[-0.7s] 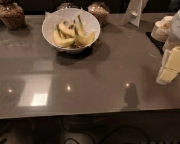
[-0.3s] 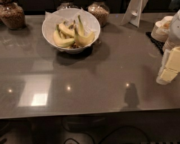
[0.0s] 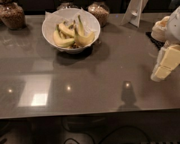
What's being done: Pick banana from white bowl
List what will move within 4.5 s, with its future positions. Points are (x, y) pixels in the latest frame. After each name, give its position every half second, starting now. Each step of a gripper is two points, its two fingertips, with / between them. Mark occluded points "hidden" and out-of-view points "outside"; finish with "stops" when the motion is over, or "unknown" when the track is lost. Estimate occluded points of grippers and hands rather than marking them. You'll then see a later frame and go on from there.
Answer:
yellow banana: (84, 39) (84, 39) (84, 39) (84, 39) (84, 39) (84, 39) (84, 39) (84, 39) (85, 38) (87, 37)
robot gripper with cream fingers: (155, 79)/(154, 28) (128, 66)/(132, 18) (113, 61)/(118, 14) (102, 59)/(108, 14) (92, 58)/(98, 14) (83, 59)/(90, 20) (77, 58)/(84, 23) (74, 51)/(79, 29) (75, 46)/(80, 30) (76, 44)/(81, 29)

